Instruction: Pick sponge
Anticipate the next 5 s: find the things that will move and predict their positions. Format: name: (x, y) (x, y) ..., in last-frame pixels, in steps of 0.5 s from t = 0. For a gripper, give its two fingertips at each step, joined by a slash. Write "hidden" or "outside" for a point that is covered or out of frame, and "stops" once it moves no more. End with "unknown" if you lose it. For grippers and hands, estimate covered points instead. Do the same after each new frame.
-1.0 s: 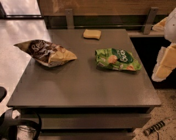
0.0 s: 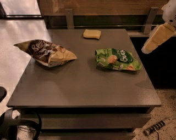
robot gripper: (144, 51)/(154, 28) (130, 40)/(143, 21) (115, 29)/(132, 14) (111, 27)/(128, 13) (103, 29)/(118, 16) (93, 32)/(106, 20) (89, 34)/(101, 25) (86, 40)/(99, 29) (86, 41)/(99, 31) (87, 42)/(100, 32) (88, 43)/(100, 33)

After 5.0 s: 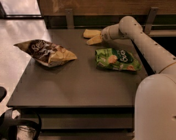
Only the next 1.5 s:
yellow sponge: (92, 34) (89, 35) (86, 36) (86, 35)
robot gripper: (88, 43)/(100, 33) (88, 42)/(96, 35) (88, 41)/(91, 37) (89, 40)/(92, 37)

